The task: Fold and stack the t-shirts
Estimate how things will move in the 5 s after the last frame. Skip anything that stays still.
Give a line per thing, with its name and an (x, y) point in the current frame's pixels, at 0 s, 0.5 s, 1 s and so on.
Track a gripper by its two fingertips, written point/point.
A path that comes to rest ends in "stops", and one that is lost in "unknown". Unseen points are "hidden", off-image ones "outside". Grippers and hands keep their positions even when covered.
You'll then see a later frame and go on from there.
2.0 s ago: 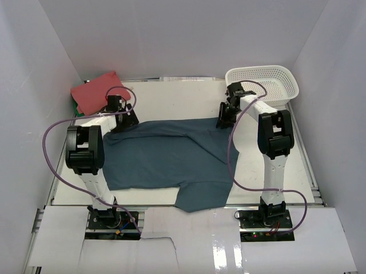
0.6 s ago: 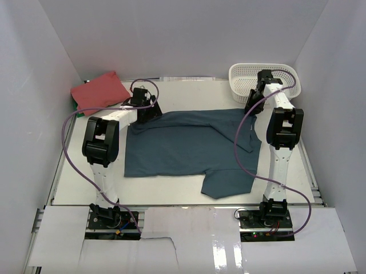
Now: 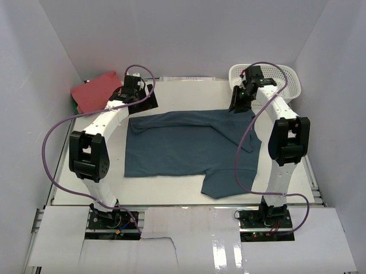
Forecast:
robot's left gripper: (140, 110)/(156, 106) (135, 117)/(150, 112) (127, 117)/(143, 113) (127, 120)/(143, 116) (127, 122)/(143, 118) (128, 123)/(143, 118) (128, 123)/(144, 119) (128, 124)/(144, 120) (128, 125)/(144, 121) (133, 126)/(148, 121) (165, 111)/(178, 106)
robot's right gripper: (230, 111)/(235, 112) (223, 119)/(228, 120) (221, 120)/(227, 121) (224, 121)/(232, 122) (226, 122)/(231, 122) (227, 124)/(227, 124) (224, 128)/(224, 128) (214, 144)/(219, 145) (206, 128)/(215, 130) (207, 122)/(217, 122) (214, 131)/(225, 128)

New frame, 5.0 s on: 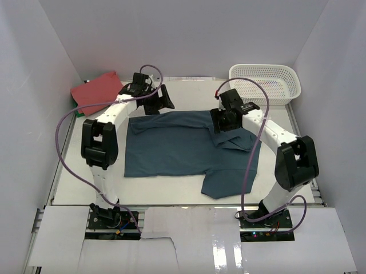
robot's left gripper: (161, 113)/(174, 108) (189, 123)/(200, 116) (195, 120)/(205, 111) (195, 122)/(204, 113) (194, 124)/(204, 115) stops
robot's right gripper: (215, 132)/(227, 129) (214, 136)/(224, 131) (216, 138)/(221, 135) (214, 142)/(219, 140) (215, 143)/(215, 143) (209, 142)/(209, 142) (199, 144)/(202, 143) (224, 130)/(228, 130) (240, 126)/(245, 128) (242, 128)/(248, 131) (245, 130)/(245, 130)

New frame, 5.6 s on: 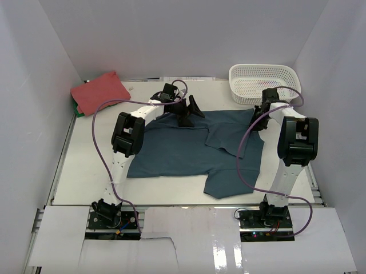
robot's left gripper: (194, 125)/(203, 117) (192, 119)/(203, 110) (126, 107)/(135, 95) (122, 127)/(131, 114) (125, 132)/(133, 119) (130, 126)/(136, 113) (133, 121)/(138, 109) (131, 123)/(139, 111) (131, 120)/(139, 109) (135, 119)/(142, 107) (137, 115)/(139, 111)
robot's right gripper: (250, 129)/(252, 130) (242, 111)/(253, 114) (199, 109)/(205, 110) (187, 115)/(187, 115) (186, 120)/(186, 120) stops

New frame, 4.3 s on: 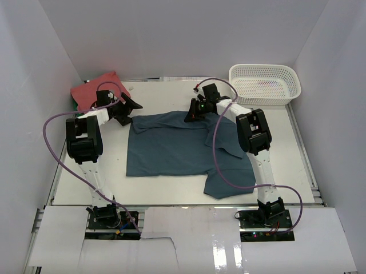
robot's left gripper: (135, 119)/(142, 107) (137, 116)/(140, 110) (134, 113)/(135, 111) (136, 116)/(136, 116) (134, 111)/(134, 111) (133, 110)/(131, 105) (133, 113)/(131, 104) (130, 116)/(136, 108) (127, 132)/(137, 126) (125, 123)/(135, 116) (131, 128)/(140, 119)

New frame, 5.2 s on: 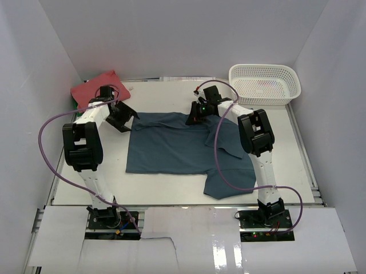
robot's left gripper: (131, 129)/(138, 119) (130, 129)/(133, 118) (132, 127)/(135, 118) (139, 127)/(140, 126) (141, 131)/(141, 131) (137, 139)/(142, 128) (136, 132)/(140, 121) (135, 128)/(138, 117) (136, 125)/(138, 120) (137, 124)/(137, 124) (136, 131)/(136, 131)

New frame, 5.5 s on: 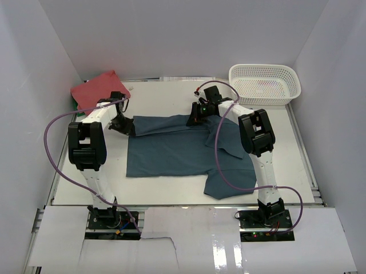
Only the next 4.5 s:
robot's left gripper: (134, 136)/(134, 136) (129, 130)/(129, 130) (117, 141)/(126, 128) (122, 126)/(134, 115) (130, 123)/(141, 114) (134, 125)/(143, 117) (135, 123)/(139, 121) (133, 119)/(133, 119) (130, 113)/(130, 113) (122, 114)/(130, 109)

